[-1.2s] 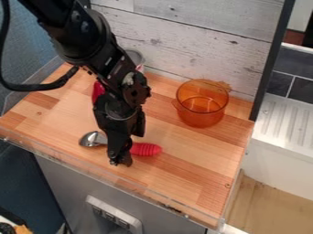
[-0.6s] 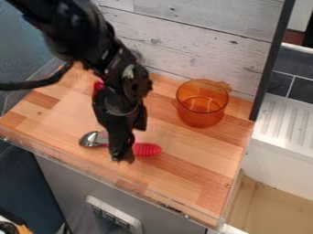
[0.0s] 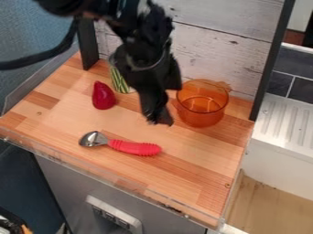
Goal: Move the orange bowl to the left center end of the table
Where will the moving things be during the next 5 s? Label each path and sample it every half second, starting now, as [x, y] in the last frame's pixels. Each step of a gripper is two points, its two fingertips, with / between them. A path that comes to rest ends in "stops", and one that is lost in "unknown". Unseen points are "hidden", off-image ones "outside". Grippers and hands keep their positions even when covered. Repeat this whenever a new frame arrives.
orange transparent bowl: [202, 103] [202, 103] [202, 103] [202, 102] [199, 104] [144, 92] [88, 87] [38, 93] [36, 96] [45, 89] [52, 86]
black robot gripper: [157, 124]/[167, 101] [183, 122]/[190, 99] [197, 129]/[202, 106] [196, 127]/[201, 114] [191, 130]/[196, 118] [138, 125]/[144, 112] [88, 122]/[93, 110] [48, 123]/[53, 112] [48, 117]/[52, 107] [58, 107]/[61, 97] [64, 107]/[70, 89]

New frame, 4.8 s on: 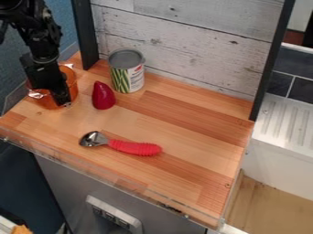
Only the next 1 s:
black robot gripper: [65, 105]/[68, 94] [64, 108]/[72, 84] [66, 106]/[72, 83]

